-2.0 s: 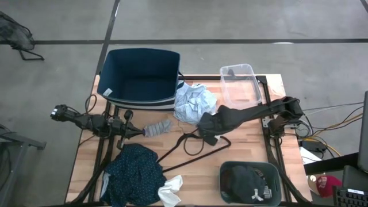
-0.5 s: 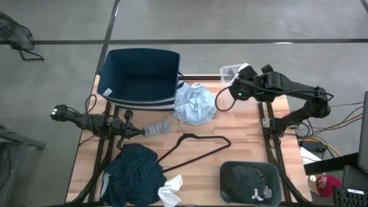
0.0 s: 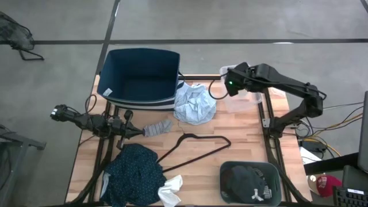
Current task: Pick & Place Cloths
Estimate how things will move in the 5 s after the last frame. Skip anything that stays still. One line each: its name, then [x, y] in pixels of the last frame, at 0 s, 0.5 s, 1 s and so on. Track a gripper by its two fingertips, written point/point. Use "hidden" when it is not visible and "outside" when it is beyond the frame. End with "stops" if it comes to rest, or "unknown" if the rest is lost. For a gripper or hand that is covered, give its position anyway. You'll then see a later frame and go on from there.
light blue shirt: [194, 103] [194, 103] [194, 103] [194, 103] [194, 103] [195, 102] [195, 102] [193, 104] [190, 98] [186, 81] [187, 61]
robot's right gripper: [243, 80]/[244, 79] [234, 85]/[238, 82] [203, 103]/[206, 96] [193, 122]/[196, 110] [187, 118]/[189, 105] [191, 117]/[193, 107] [191, 117]/[191, 116] [190, 108]/[190, 107] [198, 90]/[198, 89] [198, 71]/[199, 70] [201, 44]/[201, 44]

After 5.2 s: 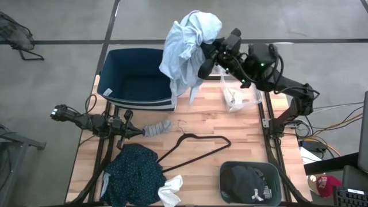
light blue shirt: [187, 52] [168, 51] [155, 72] [156, 81] [156, 89] [158, 89] stops
robot's right gripper: [199, 37]/[200, 36] [178, 25]/[179, 24] [154, 45]/[155, 45] [159, 77]/[162, 75] [168, 83]/[172, 77] [180, 96]/[183, 90] [187, 110]/[188, 106] [188, 108]/[188, 108] [185, 108]/[186, 107] [178, 111]/[183, 102] [178, 103]/[184, 95]

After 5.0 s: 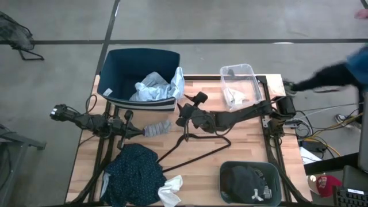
light blue shirt: [160, 89] [157, 88] [154, 87] stops
robot's right gripper: [178, 103]/[184, 95] [179, 90]/[180, 88] [168, 81]/[168, 81] [161, 92]/[161, 90] [158, 100]/[161, 90] [162, 109]/[164, 98] [168, 144]/[166, 135] [174, 167]/[172, 156] [177, 183]/[175, 172] [174, 188]/[171, 180] [173, 185]/[172, 185]

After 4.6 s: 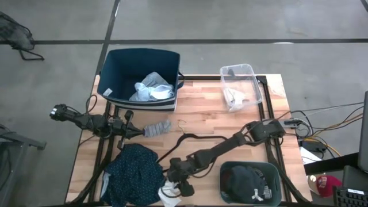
white sock: [170, 191] [170, 193] [172, 188] [188, 158] [203, 127] [219, 97] [234, 92] [237, 93] [237, 96] [239, 97] hidden
robot's right gripper: [174, 189]/[171, 181] [173, 185]/[173, 185] [178, 171]/[178, 171] [188, 154]/[188, 154] [201, 133]/[201, 133] [228, 88]/[228, 88] [250, 76]/[250, 76] [241, 86]/[242, 85] [234, 92]/[240, 87] [227, 88]/[232, 83] [222, 92]/[225, 89]

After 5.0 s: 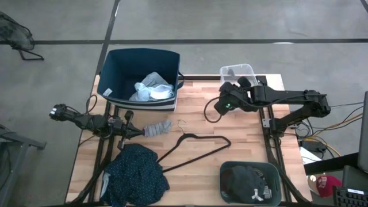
gray striped sock: [158, 128] [158, 128] [158, 128] [158, 128] [158, 128] [158, 128] [158, 128] [159, 128] [166, 132] [179, 134] [187, 134]
robot's left gripper: [143, 133]/[143, 133] [143, 133]/[143, 133] [140, 129]/[140, 129] [142, 123]/[142, 124] [155, 127]/[155, 130] [157, 128]/[159, 137] [151, 127]/[155, 135] [154, 131]/[156, 136] [159, 134]/[159, 135] [172, 133]/[172, 134] [179, 133]/[179, 133]
robot's right gripper: [222, 92]/[225, 89] [211, 105]/[211, 105] [200, 130]/[200, 129] [199, 131]/[199, 131] [199, 132]/[199, 132] [199, 136]/[199, 136] [199, 136]/[199, 136] [199, 136]/[199, 136] [198, 136]/[198, 136] [194, 136]/[194, 135] [189, 138]/[191, 131]

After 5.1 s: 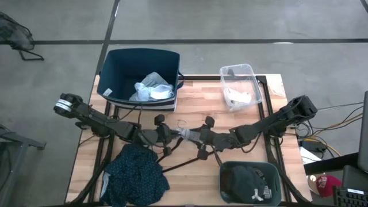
gray striped sock: [189, 135] [188, 135] [187, 135] [207, 111] [225, 87] [231, 83] [231, 92] hidden hidden [231, 95] [231, 95]
robot's left gripper: [180, 132]/[180, 133] [183, 135]/[183, 136] [183, 135]/[183, 136] [182, 136]/[182, 137] [182, 136]/[182, 137] [181, 136]/[181, 138] [181, 136]/[181, 137] [180, 136]/[181, 137] [178, 137]/[179, 138] [179, 137]/[179, 139] [174, 144]/[174, 145]
robot's right gripper: [188, 139]/[190, 131] [183, 140]/[186, 129] [185, 134]/[185, 133] [207, 110]/[207, 109] [232, 80]/[232, 80] [237, 80]/[243, 78] [231, 90]/[241, 85] [226, 94]/[232, 90] [217, 110]/[217, 110] [228, 118]/[228, 118] [235, 120]/[235, 120]

